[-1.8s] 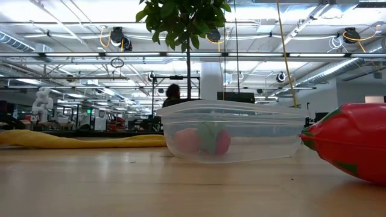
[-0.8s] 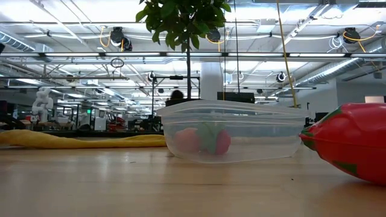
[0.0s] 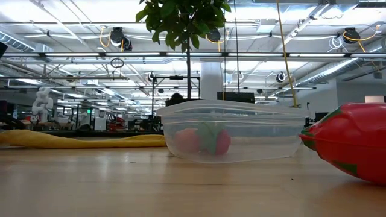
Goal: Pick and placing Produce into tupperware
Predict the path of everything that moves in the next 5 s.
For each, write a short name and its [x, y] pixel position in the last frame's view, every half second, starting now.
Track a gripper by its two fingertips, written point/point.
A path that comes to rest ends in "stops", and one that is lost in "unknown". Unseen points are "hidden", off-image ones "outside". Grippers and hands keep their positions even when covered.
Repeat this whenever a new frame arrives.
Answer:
purple striped toy onion: hidden hidden hidden hidden hidden [168, 43] [193, 55] [217, 66] [219, 78] [215, 90] [212, 98]
robot's left gripper: outside outside outside outside [81, 78]/[106, 64] [168, 67]/[197, 38] [205, 45]/[232, 15] [223, 74]/[253, 53] [219, 99]/[248, 88] [213, 107]/[241, 100] [212, 107]/[240, 100]

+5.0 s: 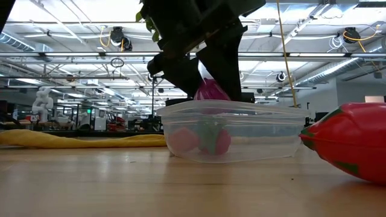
purple striped toy onion: [212, 98] [210, 102] [208, 107] [206, 110] [207, 111] [217, 125] [229, 130] [234, 132] stops
robot's left gripper: [212, 107]/[240, 100] [211, 107]/[238, 100] [209, 108]/[235, 103] [207, 119]/[234, 116] [207, 119]/[233, 116] [204, 119]/[239, 116] [209, 90]/[244, 80] outside [20, 22]/[9, 7] outside outside

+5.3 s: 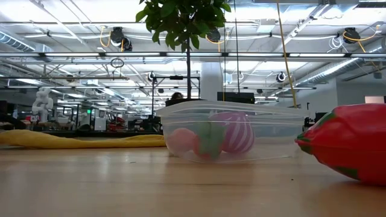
red toy strawberry: hidden hidden hidden hidden hidden hidden hidden [0, 136] [1, 136] [80, 90] [160, 66]
robot's left gripper: outside outside outside outside outside outside outside outside outside [31, 115]/[33, 98] [163, 79]/[173, 67]

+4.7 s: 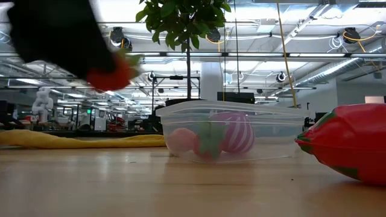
red toy strawberry: [112, 72] [192, 63] [200, 77] [202, 106] [203, 107] [197, 124] [192, 136] stops
robot's left gripper: [100, 90]/[106, 74] [188, 75]/[199, 66] [195, 87]/[207, 81] [198, 117]/[209, 113] [198, 117]/[210, 113] [193, 121]/[208, 116] [191, 116]/[213, 109] [156, 22]/outside [77, 9]/outside [70, 16]/[74, 1] [61, 22]/[68, 12]

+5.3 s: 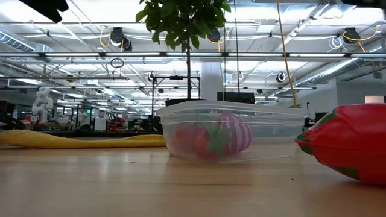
robot's left gripper: [60, 23]/[66, 12] [59, 23]/[66, 13] [59, 23]/[66, 13] [59, 23]/[66, 13] [59, 23]/[66, 13] [60, 23]/[66, 13] [58, 21]/[62, 11] [50, 16]/[50, 2] [51, 15]/[51, 1] [54, 14]/[53, 0] [54, 14]/[52, 0]
robot's right gripper: outside outside outside outside/[367, 24] outside outside outside outside outside outside outside

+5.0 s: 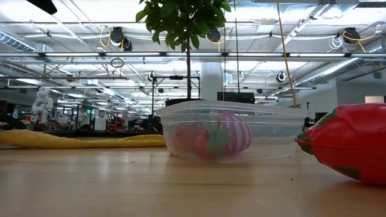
robot's right gripper: outside outside outside outside outside outside/[373, 27] outside/[371, 13] outside/[378, 52] outside/[353, 98] outside/[356, 110] outside/[367, 144]

